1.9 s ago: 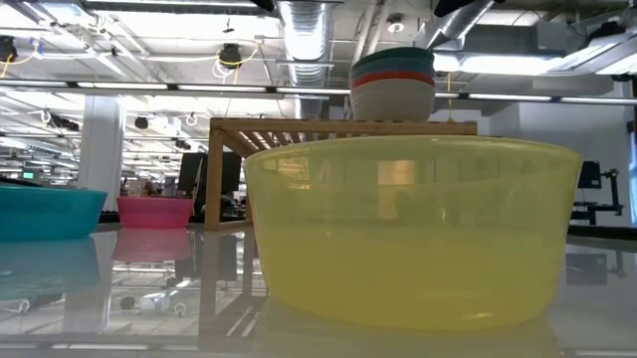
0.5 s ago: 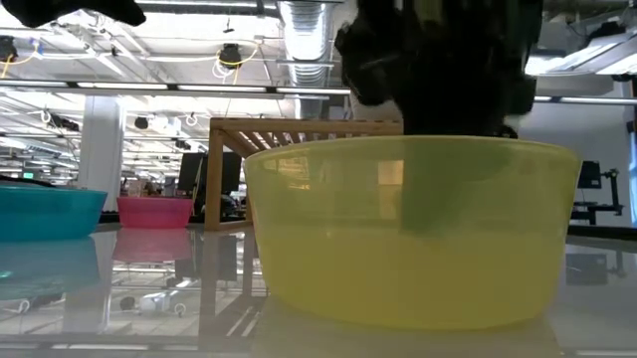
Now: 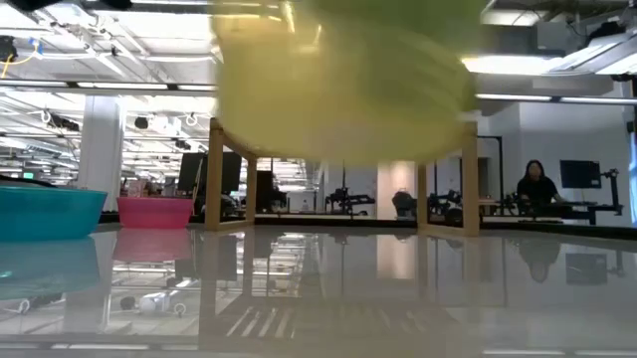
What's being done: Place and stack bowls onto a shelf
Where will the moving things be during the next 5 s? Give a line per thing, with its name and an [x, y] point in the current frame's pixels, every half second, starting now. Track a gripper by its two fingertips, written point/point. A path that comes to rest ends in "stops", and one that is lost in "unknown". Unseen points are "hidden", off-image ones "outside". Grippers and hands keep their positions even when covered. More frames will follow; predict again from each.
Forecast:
yellow translucent bowl: [344, 70] [251, 7] [263, 25] [295, 73] [296, 95] [290, 102] [293, 112] stops
robot's left gripper: [131, 2]/outside outside outside [208, 43]/[221, 36] [236, 56]/[248, 49] [244, 61]/[255, 54] [245, 63]/[256, 56] [215, 75]/[226, 70] [165, 141]/[178, 139] [141, 165]/[156, 165] [134, 192]/[149, 194]
robot's right gripper: [370, 146]/[371, 148] [274, 30]/[275, 31] [278, 35]/[279, 35] [300, 70]/[300, 70] [295, 96]/[295, 96] [288, 101]/[288, 101] [287, 100]/[289, 99] [285, 61]/[295, 63] [312, 28]/[322, 37] [323, 37]/[332, 46] [322, 35]/[331, 46]

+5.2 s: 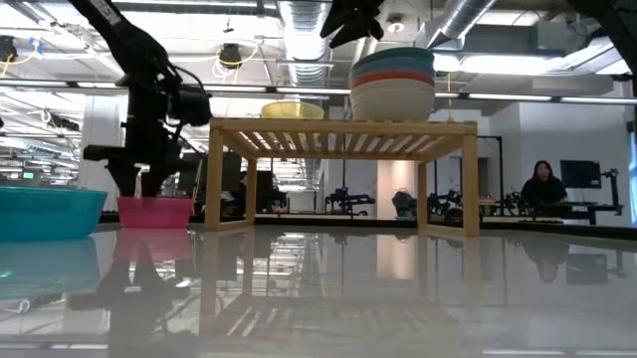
pink translucent bowl: [155, 212] [167, 212] [192, 119] [265, 63] [291, 85] [289, 102] [292, 106] stops
robot's left gripper: [129, 203]/[143, 206] [136, 208]/[137, 208] [169, 117]/[169, 117] [246, 70]/[246, 70] [274, 90]/[274, 90] [272, 105]/[272, 105] [274, 103]/[277, 101] [270, 85]/[279, 79] [233, 45]/[244, 39] [183, 17]/[190, 4] [136, 41]/[137, 27]
robot's right gripper: [324, 37]/[333, 48] [329, 40]/[338, 51] [349, 18]/[359, 30] [382, 6]/[394, 16] [395, 16]/[409, 24] [397, 17]/[410, 24] [395, 12]/[408, 20] [395, 11]/[408, 19] outside/[364, 3] outside [136, 39]/[166, 70]

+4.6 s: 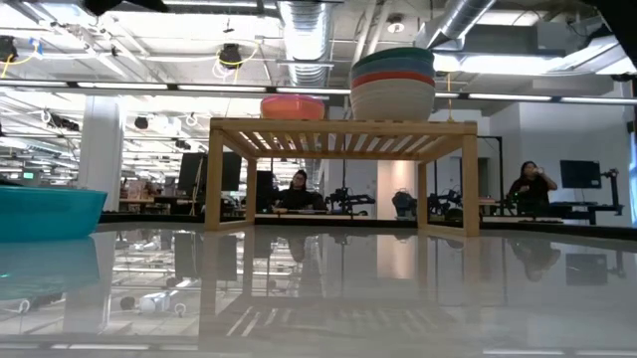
teal translucent bowl: [38, 213] [38, 213] [38, 213] [40, 212] [69, 187] [131, 126] [193, 65] [239, 37] [263, 56] [286, 76] [301, 87]
robot's left gripper: [173, 10]/outside [134, 48]/[135, 33] [127, 50]/[128, 35] [129, 51]/[130, 37] [107, 80]/[108, 71] [76, 102]/[76, 99] [80, 102]/[81, 98] [113, 94]/[116, 91] [140, 89]/[149, 84] [156, 96]/[169, 91] [172, 95]/[186, 90]
robot's right gripper: outside [124, 80]/[154, 107] [121, 155]/[142, 173] [105, 177]/[128, 196] [97, 189]/[134, 215] [143, 210]/[144, 210] [202, 103]/[203, 103] [285, 38]/[286, 38] [300, 78]/[300, 78] [304, 88]/[304, 88] [302, 87]/[303, 88]

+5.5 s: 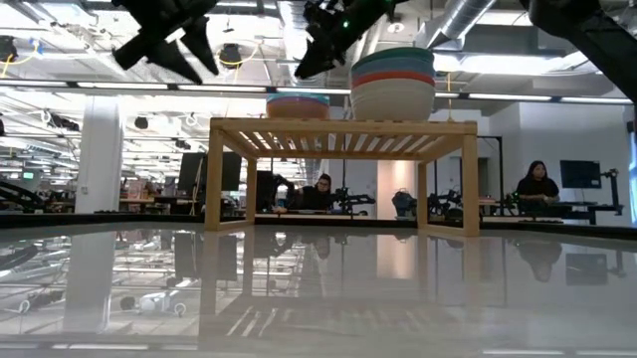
green translucent bowl: hidden hidden hidden hidden hidden hidden [250, 27] [304, 72] [305, 97] stops
robot's left gripper: [204, 82]/[217, 75] [141, 104]/[147, 94] outside outside outside [9, 128]/[9, 128] [252, 49]/[252, 49] [292, 86]/[292, 86] [290, 100]/[290, 100] [283, 103]/[288, 99] [264, 49]/[271, 44]
robot's right gripper: [295, 73]/[301, 76] [317, 7]/[326, 17] outside outside outside outside outside [414, 0]/[427, 5] outside/[441, 1] outside outside

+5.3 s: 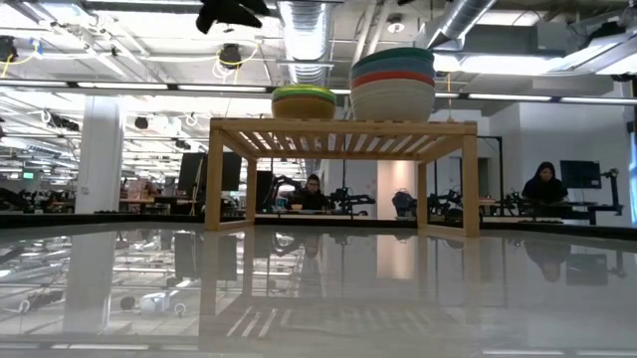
robot's left gripper: [263, 28]/[270, 19] outside outside [174, 13]/[174, 13] [161, 42]/[161, 42] [159, 47]/[159, 47] [162, 59]/[162, 59] [152, 118]/[152, 118] [153, 86]/[153, 86] stops
robot's right gripper: outside/[398, 4] outside outside outside [518, 8]/[517, 9] [540, 24]/[539, 25] [540, 43]/[539, 43] [539, 48]/[537, 49] [546, 47]/[544, 49] [544, 61]/[541, 62] [543, 63]/[541, 65]

